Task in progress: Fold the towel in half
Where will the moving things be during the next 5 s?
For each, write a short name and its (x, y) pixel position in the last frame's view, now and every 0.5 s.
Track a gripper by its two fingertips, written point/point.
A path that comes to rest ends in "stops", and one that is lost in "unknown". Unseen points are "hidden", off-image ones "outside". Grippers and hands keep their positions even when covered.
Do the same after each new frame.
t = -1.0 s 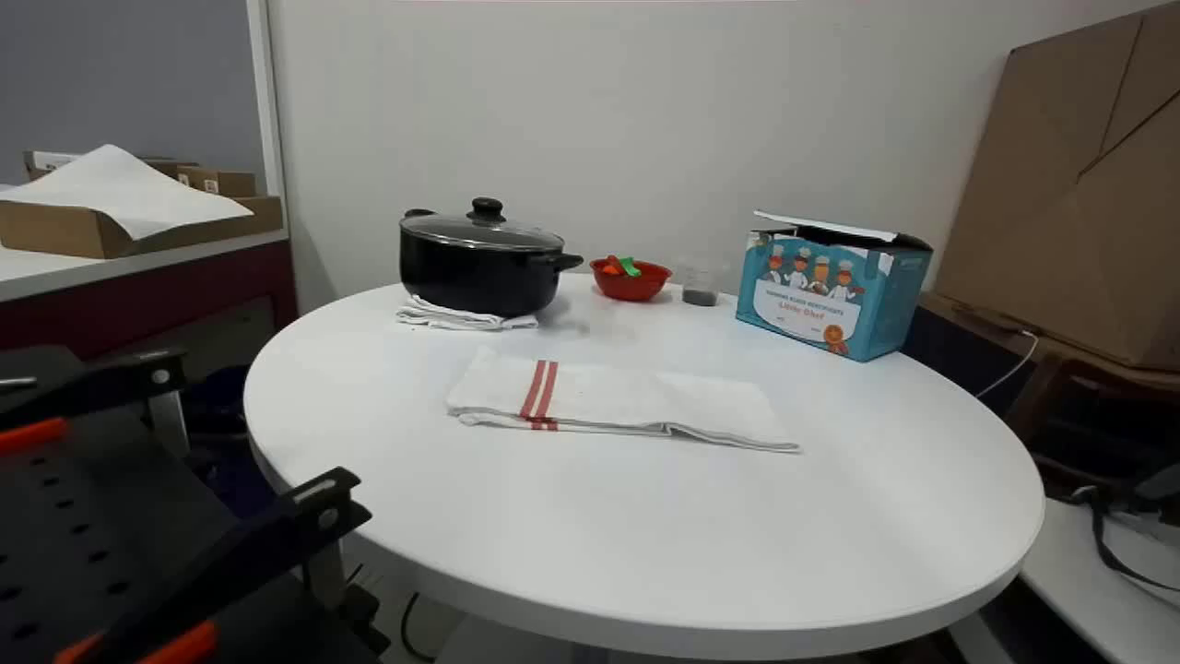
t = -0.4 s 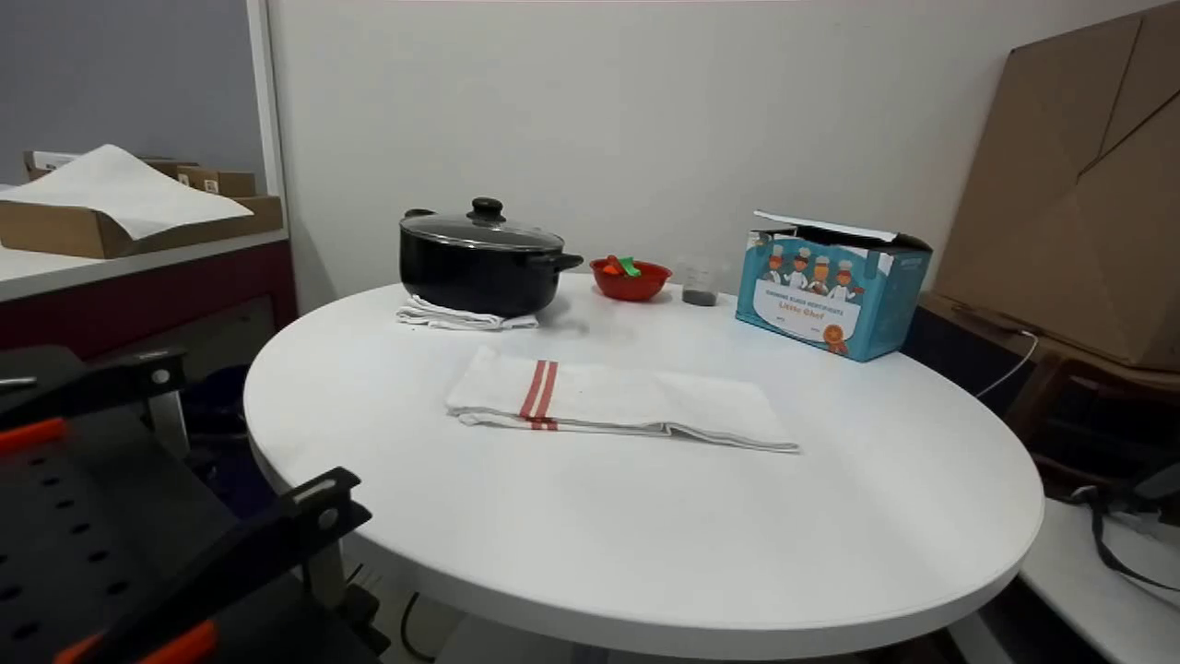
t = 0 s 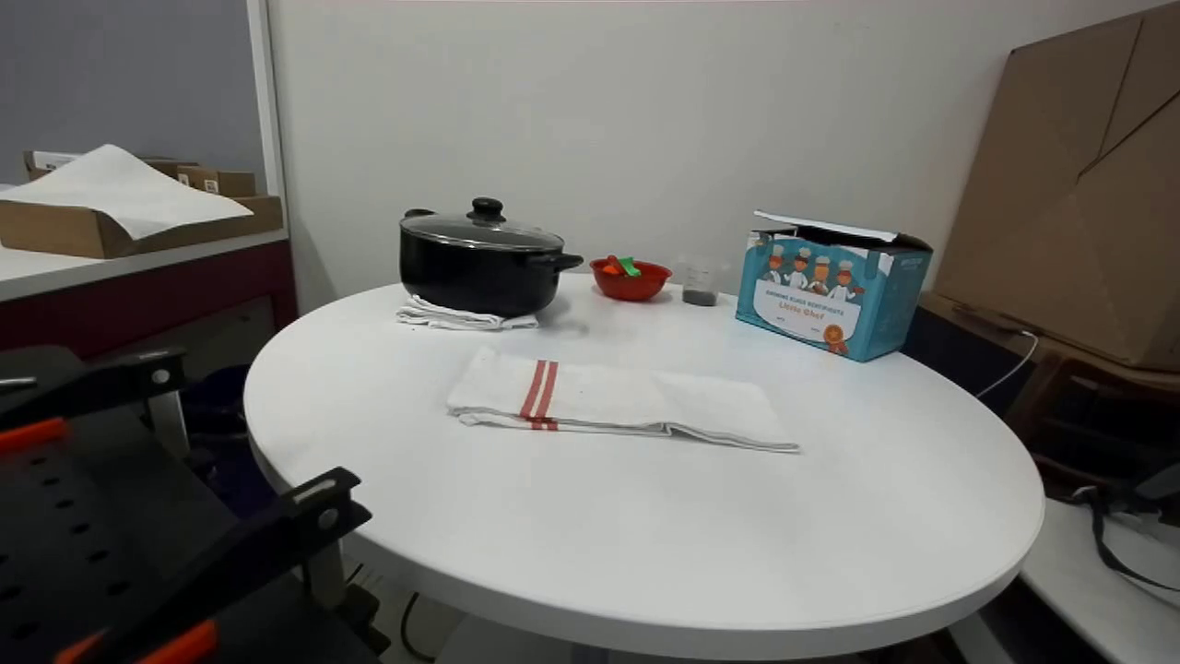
gripper: outside (714, 44)/(591, 53) (612, 138)/(515, 135) (551, 160)/(461, 169) (550, 195)/(461, 212) (534, 234)/(447, 249) (514, 286)/(430, 290) (516, 303)/(431, 310) (526, 314)/(438, 329) (522, 338)/(435, 354) (528, 364)/(443, 382)

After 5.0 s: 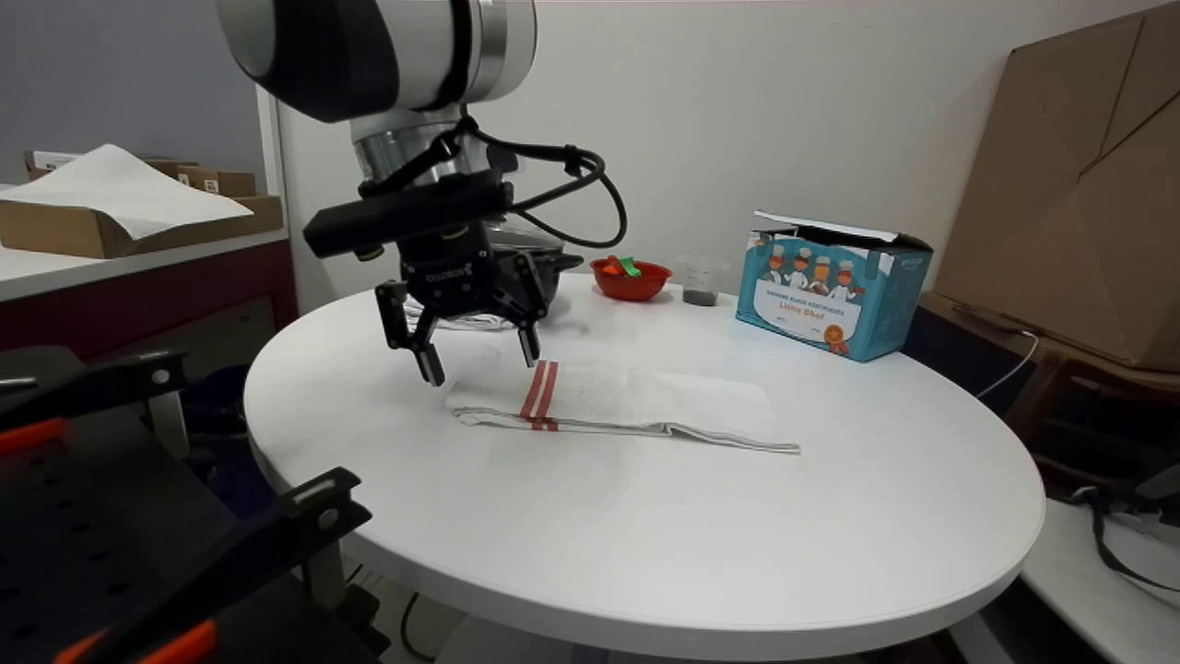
white towel with red stripes: (616, 400) (616, 400) (616, 402) (528, 396) (521, 392) (559, 396) (597, 391) (635, 386) (658, 397) (676, 407) (677, 408)
gripper: (528, 364)/(443, 382) (512, 405)/(454, 418) (492, 403)/(478, 407) (390, 369)/(374, 368) (423, 344)/(407, 341) (544, 358)/(528, 355) (618, 326)/(603, 325) (651, 320)/(636, 319) (698, 359)/(682, 358) (746, 375)/(692, 374) (760, 354)/(667, 349)

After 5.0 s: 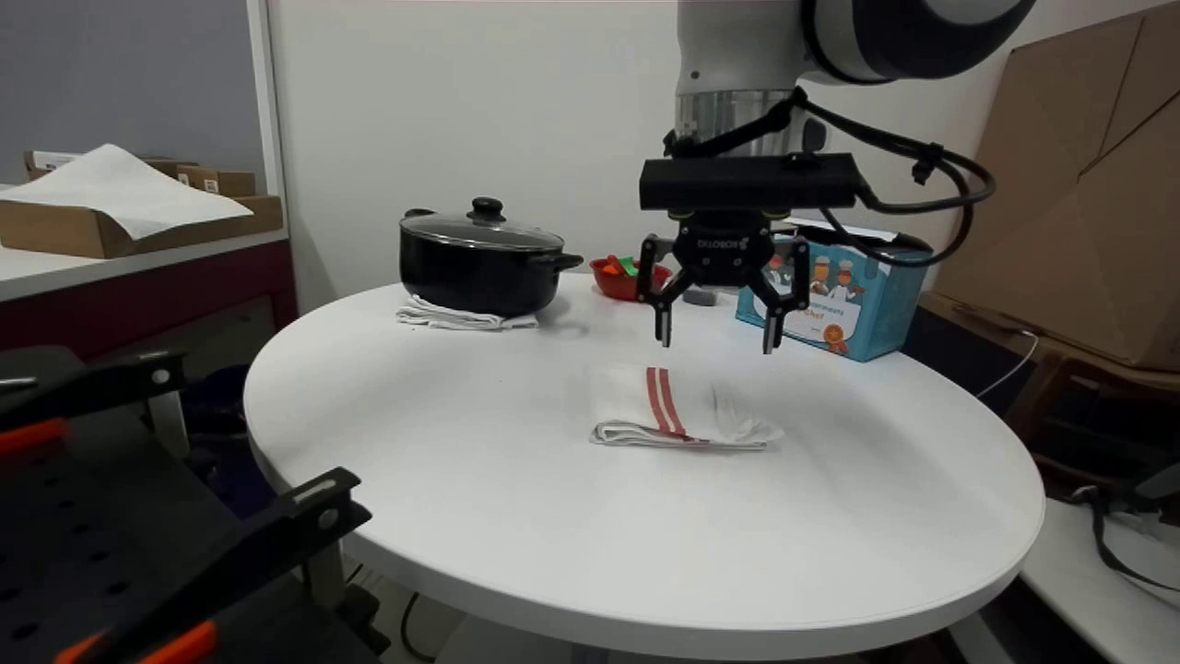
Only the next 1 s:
gripper: (760, 354)/(667, 349) (751, 267)/(655, 251) (725, 210)/(619, 196)

